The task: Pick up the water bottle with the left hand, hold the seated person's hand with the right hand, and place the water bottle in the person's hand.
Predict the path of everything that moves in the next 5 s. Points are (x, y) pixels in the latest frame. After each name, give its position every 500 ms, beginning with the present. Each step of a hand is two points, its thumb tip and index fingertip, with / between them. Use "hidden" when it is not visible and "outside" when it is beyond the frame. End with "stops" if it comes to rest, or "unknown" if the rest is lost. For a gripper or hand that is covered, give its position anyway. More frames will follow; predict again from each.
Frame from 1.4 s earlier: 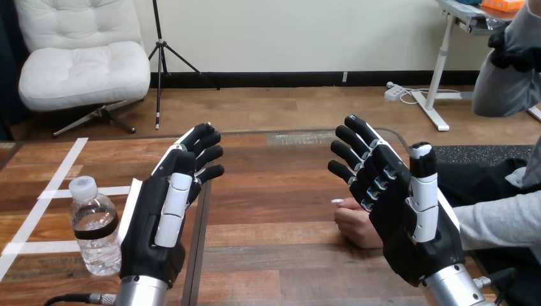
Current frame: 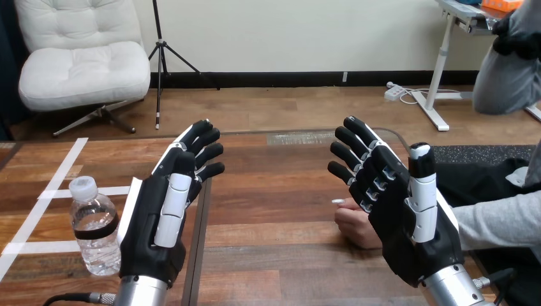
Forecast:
left robot hand: (183, 155)/(208, 122) (180, 153)/(199, 117) (156, 145)/(168, 101) (107, 133)/(114, 76) (53, 125)/(61, 51) (37, 125)/(41, 50) (29, 128)/(29, 56) (24, 129)/(22, 60) (31, 128)/(23, 67) (30, 124)/(12, 72) (17, 120)/(2, 73)
human hand (ring and black scrunchie) on the left: outside outside outside outside (423, 17)/(434, 3) (384, 71)/(393, 64) (336, 139)/(340, 140) (328, 158)/(332, 163) stops

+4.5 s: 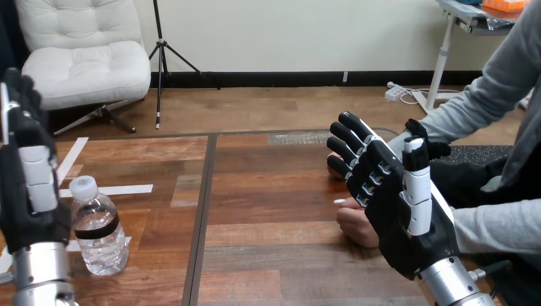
left robot hand: (30, 124)/(12, 72) (17, 120)/(2, 73) (9, 114)/(0, 76) (15, 114)/(0, 80) (28, 119)/(0, 88) (44, 125)/(4, 97) (62, 132)/(9, 106) (87, 145)/(11, 109) (106, 155)/(15, 112) (112, 161)/(22, 116) (119, 167)/(29, 120)

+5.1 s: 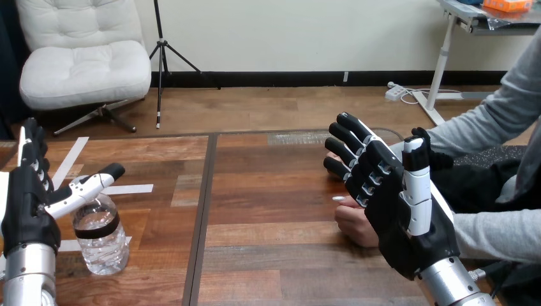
clear plastic water bottle: (97, 228) (97, 228) (97, 225) (97, 222) (96, 219) (94, 217) (93, 216) stops
left robot hand: (120, 168)/(30, 121) (124, 173)/(39, 127) (125, 182)/(43, 141) (125, 191)/(46, 155) (125, 199)/(49, 167) (126, 199)/(50, 167) (125, 202)/(51, 170) (130, 208)/(57, 177) (132, 210)/(62, 181) (131, 209)/(62, 183) (130, 205)/(62, 183)

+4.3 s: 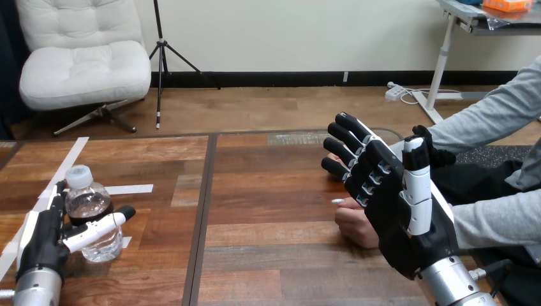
clear plastic water bottle: (92, 216) (91, 214) (90, 213) (88, 212) (85, 209) (82, 207) (79, 208) (78, 209) (78, 209) (76, 206) (77, 191)
left robot hand: (131, 210)/(62, 183) (130, 207)/(62, 183) (130, 203)/(62, 183) (129, 201)/(62, 183) (124, 207)/(60, 185) (121, 210)/(59, 187) (117, 205)/(57, 188) (117, 205)/(57, 187) (117, 205)/(57, 187) (116, 203)/(55, 183) (119, 190)/(55, 166)

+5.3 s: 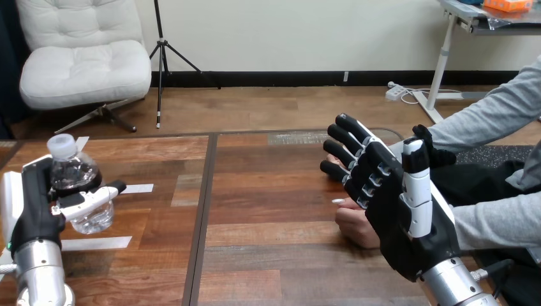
clear plastic water bottle: (80, 185) (87, 179) (94, 171) (106, 162) (119, 160) (124, 163) (125, 165) stops
left robot hand: (123, 184)/(58, 157) (131, 180)/(66, 148) (140, 174)/(74, 137) (153, 168)/(86, 127) (165, 165)/(98, 123) (170, 169)/(104, 126) (171, 172)/(105, 128) stops
right robot hand: (413, 143)/(338, 118) (405, 144)/(338, 122) (389, 151)/(334, 129) (366, 164)/(331, 137) (356, 171)/(339, 139) (359, 180)/(352, 143) (366, 190)/(366, 150) (375, 198)/(378, 157) (383, 201)/(388, 161) (391, 205)/(398, 166) (394, 209)/(400, 169)

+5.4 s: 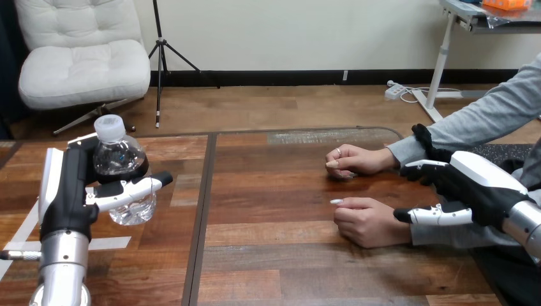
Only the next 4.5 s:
right robot hand: (396, 213)/(402, 172) (401, 227)/(406, 175) (402, 231)/(405, 173) (403, 234)/(404, 173) (408, 240)/(405, 178) (413, 246)/(407, 183) (415, 251)/(407, 190) (417, 256)/(408, 195) (420, 258)/(411, 199) (420, 257)/(412, 200)

